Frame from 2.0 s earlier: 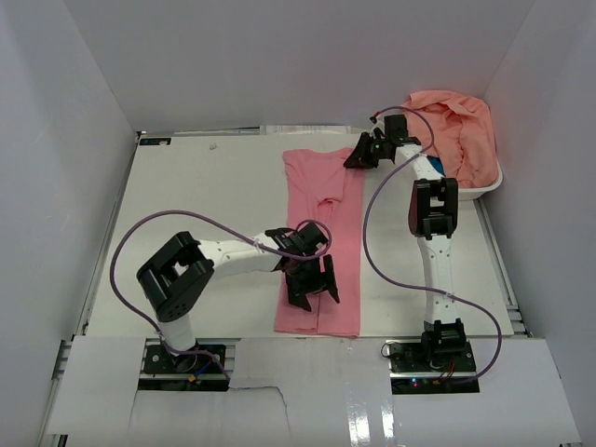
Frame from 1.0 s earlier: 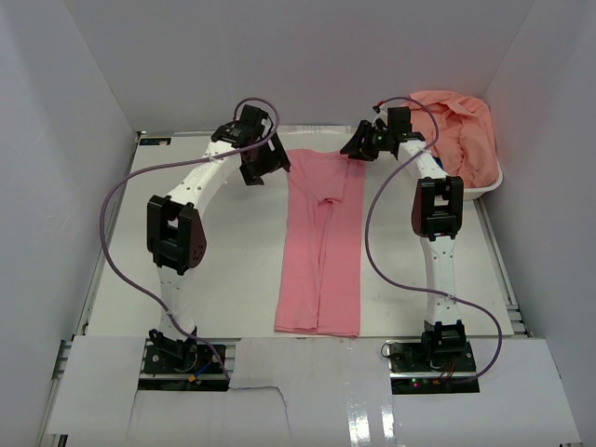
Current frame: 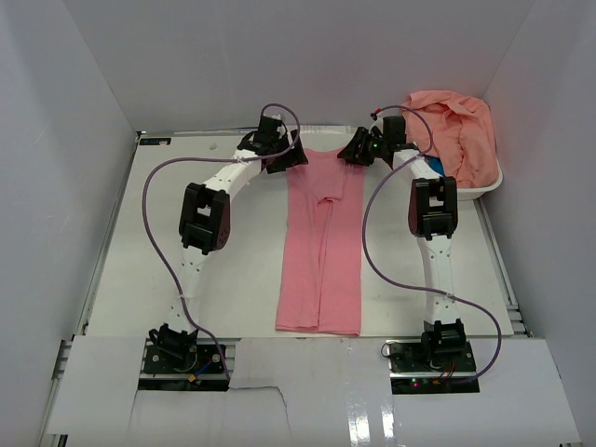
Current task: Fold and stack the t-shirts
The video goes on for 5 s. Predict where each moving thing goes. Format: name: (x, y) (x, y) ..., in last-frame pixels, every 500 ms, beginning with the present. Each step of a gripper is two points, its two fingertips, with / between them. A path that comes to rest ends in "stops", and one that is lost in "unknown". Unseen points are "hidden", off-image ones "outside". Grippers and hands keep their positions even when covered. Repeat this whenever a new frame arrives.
robot's left gripper: (286, 168)/(308, 162) (280, 151)/(297, 145) (282, 145)/(297, 139) (284, 146)/(299, 142) (289, 149)/(301, 146) (294, 155)/(302, 153) (302, 155)/(302, 154) (304, 153)/(305, 152) (308, 148)/(308, 148) (304, 156)/(314, 151) (303, 155)/(316, 149)

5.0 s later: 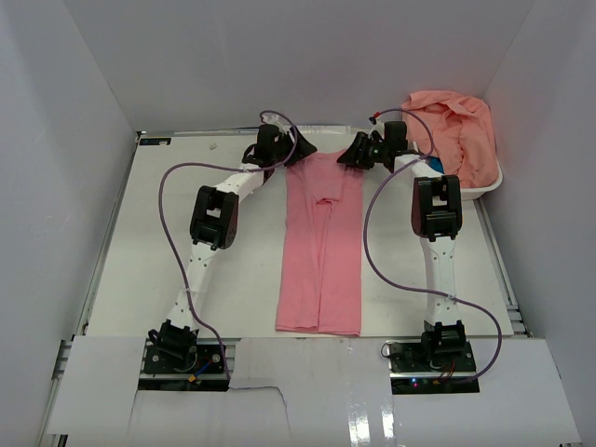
robot's left gripper: (303, 155)/(316, 149) (298, 115)/(313, 110) (279, 173)/(295, 167) (268, 195)/(289, 192) (253, 269)/(275, 262) (251, 300)/(274, 292) (258, 319)/(281, 311) (262, 320)/(283, 311) (272, 325)/(288, 319) (280, 326)/(280, 326) (284, 307)/(284, 307)
robot's right gripper: (337, 162)/(344, 164) (336, 165)/(343, 168) (335, 144)/(342, 147) (344, 184)/(353, 186) (349, 296)/(361, 297) (358, 322)/(371, 326) (354, 328)/(364, 331) (356, 334)/(356, 334) (356, 334)/(356, 334) (356, 332)/(356, 332) (357, 314)/(357, 314)

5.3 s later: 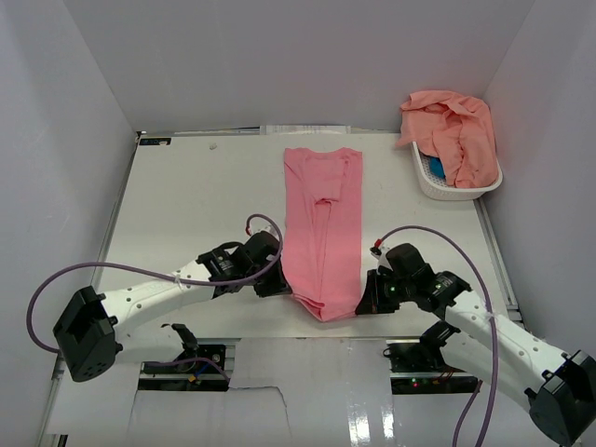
pink t-shirt: (323, 233) (322, 219) (323, 210) (323, 206) stops
robot's left gripper: (290, 290)/(290, 290) (285, 256)/(285, 256) (292, 221)/(292, 221) (293, 213)/(293, 213) (288, 202)/(288, 202) (292, 200)/(292, 200) (293, 199)/(293, 199) (293, 200)/(293, 200) (290, 202)/(290, 202) (276, 204)/(297, 195) (269, 203)/(288, 196)
robot's right gripper: (357, 311)/(357, 311) (353, 275)/(353, 275) (361, 242)/(361, 242) (355, 230)/(355, 230) (352, 215)/(352, 215) (353, 212)/(353, 212) (352, 211)/(352, 211) (353, 208)/(353, 208) (354, 211)/(355, 211) (350, 198)/(362, 198) (332, 207)/(340, 207)

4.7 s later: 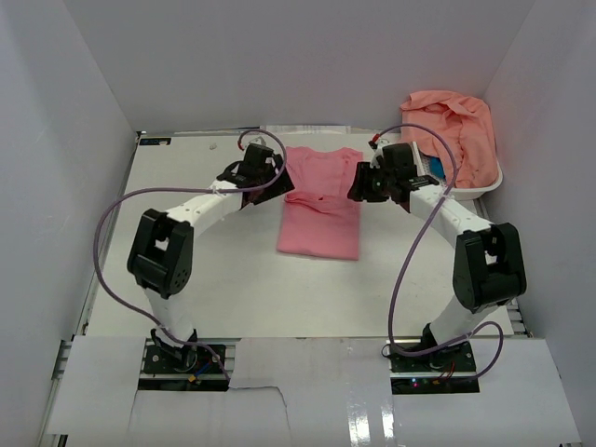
robot's left gripper: (271, 195)/(293, 187) (289, 231)/(289, 231) (303, 233)/(303, 233) (302, 240)/(302, 240) (300, 243)/(300, 243) (300, 248)/(300, 248) (295, 253)/(295, 253) (294, 253)/(294, 253) (293, 252)/(293, 252) (293, 252)/(293, 252) (275, 243)/(297, 239)
robot's right gripper: (348, 195)/(360, 196) (321, 219)/(321, 219) (307, 217)/(307, 217) (300, 208)/(300, 208) (299, 192)/(299, 192) (308, 183)/(311, 183) (317, 224)/(318, 224) (315, 220)/(315, 220) (321, 207)/(321, 207) (322, 179)/(326, 179) (344, 247)/(356, 249)

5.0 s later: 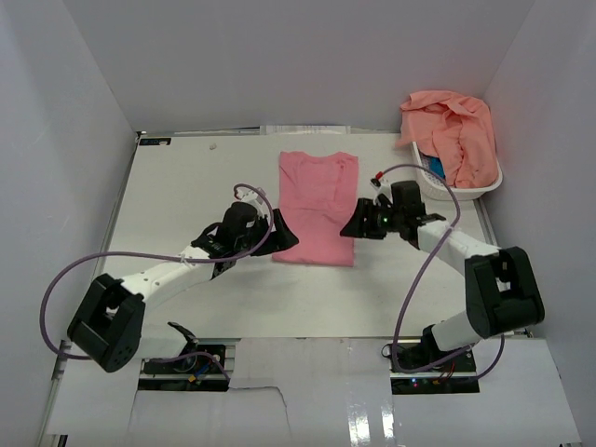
pink t-shirt: (318, 209) (318, 209) (318, 209) (318, 209) (318, 209) (318, 209) (318, 209) (320, 215) (313, 243) (317, 249) (316, 233)
robot's left gripper: (276, 245)/(298, 241) (261, 267)/(284, 260) (261, 264)/(283, 254) (269, 259)/(289, 249) (270, 259)/(289, 249) (271, 258)/(288, 249) (276, 258)/(279, 256) (282, 260)/(282, 260) (274, 298)/(274, 298) (275, 296)/(275, 296) (280, 256)/(280, 256)
robot's right gripper: (341, 233)/(353, 234) (342, 269)/(351, 273) (343, 260)/(352, 265) (344, 258)/(352, 262) (343, 257)/(354, 262) (347, 261)/(348, 261) (348, 261)/(348, 261) (351, 266)/(351, 266) (357, 299)/(357, 299) (358, 299)/(358, 299) (353, 260)/(353, 260)

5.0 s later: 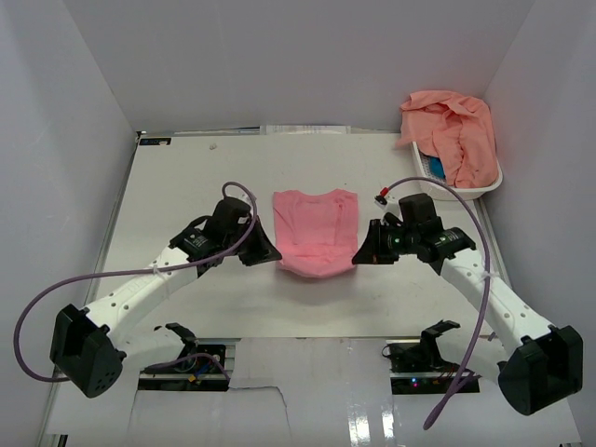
pink t-shirt: (316, 233) (315, 227) (315, 225) (315, 223) (317, 221) (317, 218) (317, 215) stops
robot's left gripper: (280, 256)/(280, 256) (275, 224)/(275, 224) (283, 208)/(283, 208) (283, 199)/(283, 199) (284, 204)/(284, 204) (284, 194)/(284, 194) (287, 181)/(287, 181) (277, 191)/(278, 190) (258, 191)/(279, 176) (293, 183)/(293, 183) (295, 194)/(295, 194)
robot's right gripper: (353, 260)/(353, 260) (349, 236)/(349, 236) (350, 218)/(350, 218) (349, 208)/(349, 208) (346, 200)/(346, 200) (346, 192)/(346, 192) (346, 183)/(347, 183) (349, 183)/(350, 183) (349, 180)/(359, 183) (337, 173)/(337, 173) (333, 193)/(333, 193)

